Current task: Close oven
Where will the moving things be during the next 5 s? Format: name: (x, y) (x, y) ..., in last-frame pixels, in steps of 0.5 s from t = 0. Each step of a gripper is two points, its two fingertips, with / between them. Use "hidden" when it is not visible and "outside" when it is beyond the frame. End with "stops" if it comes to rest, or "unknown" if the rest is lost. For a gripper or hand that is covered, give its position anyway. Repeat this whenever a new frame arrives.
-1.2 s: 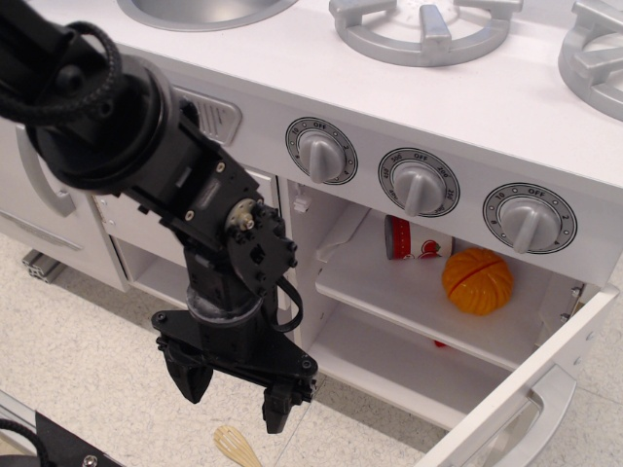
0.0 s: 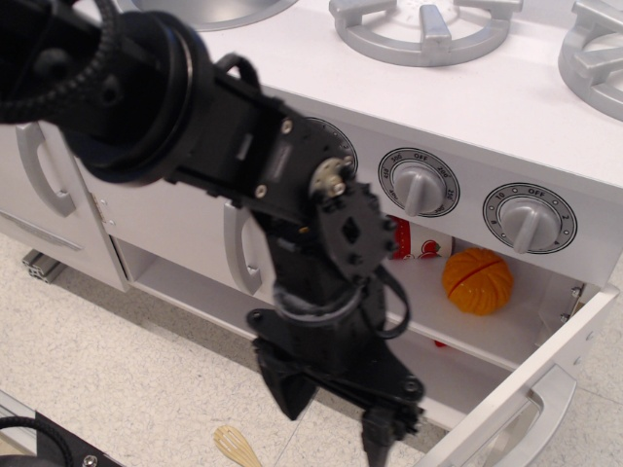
white oven door with window: (514, 440) (514, 440) (510, 440) (464, 436) (439, 428) (434, 425) (425, 410) (414, 390) (412, 361) (417, 338) (420, 331)
black robot gripper: (293, 419)/(376, 465) (339, 460)/(429, 465) (330, 462)/(421, 465) (296, 424)/(378, 465) (300, 437)/(387, 465) (320, 462)/(412, 465) (319, 437)/(406, 448) (310, 400)/(393, 424) (319, 364)/(399, 383) (322, 336)/(400, 347) (309, 346)/(388, 358)

